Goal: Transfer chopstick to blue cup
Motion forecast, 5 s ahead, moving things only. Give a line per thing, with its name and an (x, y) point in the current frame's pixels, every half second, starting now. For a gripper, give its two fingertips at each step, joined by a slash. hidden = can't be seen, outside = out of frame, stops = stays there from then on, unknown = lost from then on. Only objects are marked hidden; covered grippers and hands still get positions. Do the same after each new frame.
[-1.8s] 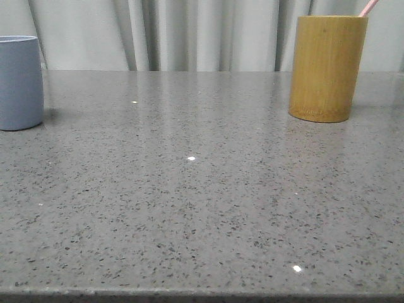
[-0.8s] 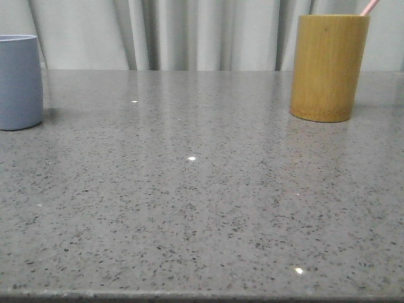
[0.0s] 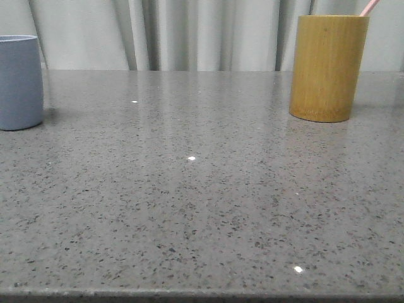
blue cup: (11, 82) (11, 82) (11, 82) (11, 82) (11, 82) (33, 66) (113, 61) (179, 64) (181, 79) stops
black gripper: outside outside outside outside (0, 52)/(0, 51) (0, 40)/(6, 37) (82, 35)/(92, 32) (150, 38)/(162, 35) (154, 54)/(165, 52) (144, 45)/(175, 45) outside

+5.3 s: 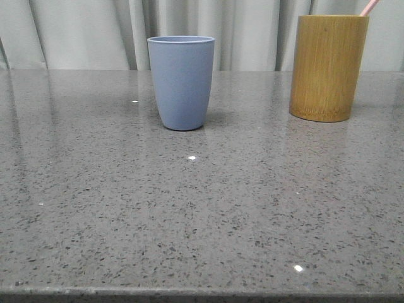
pink chopstick: (347, 38) (347, 38) (347, 38) (347, 38) (347, 38) (347, 38) (350, 37) (338, 22) hidden (181, 18) (194, 30)
bamboo holder: (327, 68) (327, 68) (327, 68) (327, 68) (327, 68) (327, 68) (334, 68) (337, 68) (333, 68) stops

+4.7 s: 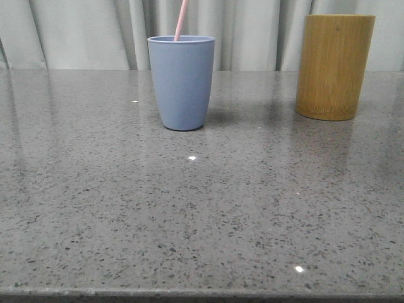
pink chopstick: (181, 18) (203, 38) (204, 40) stops

